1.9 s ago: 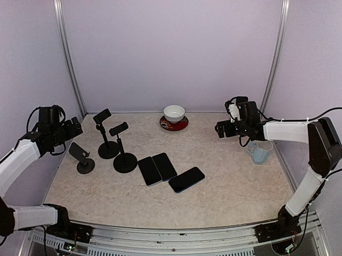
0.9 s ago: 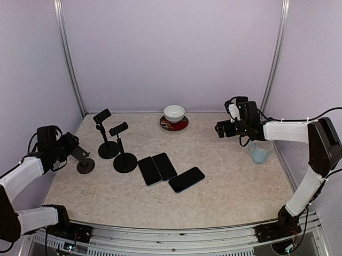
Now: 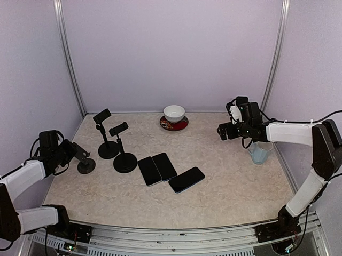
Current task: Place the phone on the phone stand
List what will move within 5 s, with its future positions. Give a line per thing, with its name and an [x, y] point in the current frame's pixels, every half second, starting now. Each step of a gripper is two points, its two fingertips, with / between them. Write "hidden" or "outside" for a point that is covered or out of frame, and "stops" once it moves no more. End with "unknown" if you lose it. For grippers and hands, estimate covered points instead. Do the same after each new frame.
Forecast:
grey phone stand with round base: [83, 159] [83, 159] [85, 158] [85, 155] [80, 141] [85, 124] [97, 105] [132, 109] [161, 121] [181, 136] [185, 142]
robot's left gripper: [73, 151]/[76, 146] [73, 150]/[76, 147] [74, 148]/[74, 148] [74, 146]/[74, 146] [69, 135]/[69, 135] [69, 114]/[69, 114] [78, 94]/[79, 94] [119, 92]/[119, 91] [149, 105]/[149, 105] [175, 123]/[175, 123] [187, 127]/[187, 127]
robot's right gripper: [217, 131]/[235, 126] [217, 131]/[234, 126] [218, 128]/[236, 124] [219, 125]/[236, 121] [219, 120]/[236, 116] [221, 116]/[238, 112] [220, 115]/[237, 110] [220, 116]/[236, 111] [219, 116]/[235, 111] [220, 119]/[235, 113] [214, 127]/[229, 120]

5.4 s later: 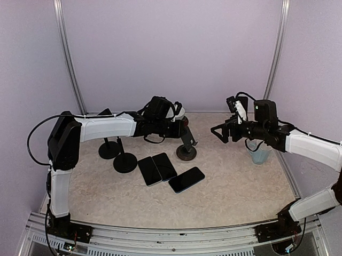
grey phone stand with round base: [186, 145] [187, 146] [187, 147] [186, 147] [186, 147] [186, 147] [186, 147] [186, 147] [188, 145] [189, 142] [194, 131]
robot's left gripper: [186, 132]/[186, 132] [186, 132]/[187, 132] [186, 135]/[188, 135] [181, 133]/[192, 133] [159, 103]/[177, 101] [95, 99]/[114, 94] [89, 114]/[107, 110] [85, 119]/[103, 115] stops
robot's right gripper: [211, 130]/[225, 123] [208, 133]/[221, 125] [207, 133]/[221, 125] [204, 138]/[217, 128] [192, 137]/[204, 125] [177, 141]/[187, 127] [176, 139]/[186, 127] [177, 142]/[186, 131] [179, 142]/[186, 134] [181, 139]/[189, 131] [182, 122]/[193, 116]

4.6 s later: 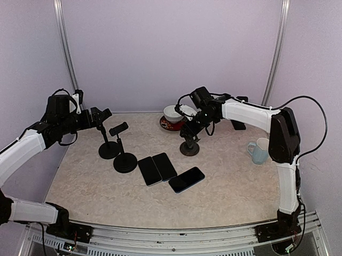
grey phone stand with round base: [190, 141] [196, 127] [202, 112] [205, 112] [207, 113] [206, 114] stops
robot's right gripper: [181, 135]/[190, 128] [184, 117]/[196, 111] [196, 105]/[209, 103] [201, 103]/[213, 103] [203, 105]/[215, 105] [203, 107]/[215, 107] stops

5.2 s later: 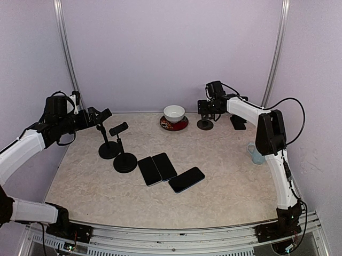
robot's right gripper: [200, 109]/[214, 109] [201, 118]/[215, 117] [200, 118]/[213, 117] [198, 119]/[211, 119] [198, 120]/[212, 120] [192, 120]/[210, 115] [171, 144]/[190, 134] [160, 158]/[178, 146] [146, 166]/[165, 155] [140, 177]/[159, 166] [141, 180]/[160, 169]

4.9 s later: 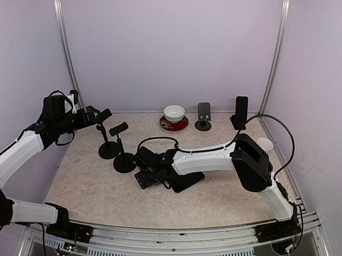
black phone with silver edge: [150, 171] [150, 171] [151, 172] [154, 172] stops
robot's right gripper: [141, 180]/[160, 169] [141, 180]/[159, 170] [144, 177]/[159, 170] [152, 176]/[166, 169] [157, 168]/[174, 161] [149, 177]/[168, 167] [150, 178]/[169, 168] [153, 174]/[167, 168] [151, 175]/[170, 166] [152, 180]/[169, 168] [151, 182]/[167, 169]

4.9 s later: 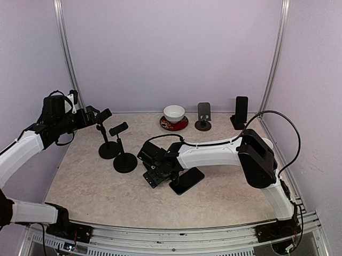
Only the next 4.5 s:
robot's left gripper: [83, 119]/[99, 113] [83, 119]/[99, 113] [83, 119]/[99, 113] [85, 118]/[102, 113] [91, 115]/[108, 110] [116, 127]/[134, 127] [130, 152]/[148, 153] [139, 164]/[157, 163] [146, 171]/[164, 170] [146, 168]/[165, 168]
robot's right gripper: [151, 181]/[167, 169] [151, 183]/[167, 171] [152, 183]/[166, 173] [154, 183]/[167, 174] [159, 182]/[171, 174] [166, 183]/[179, 175] [172, 183]/[185, 176] [171, 183]/[183, 175] [172, 168]/[185, 163] [175, 167]/[186, 162]

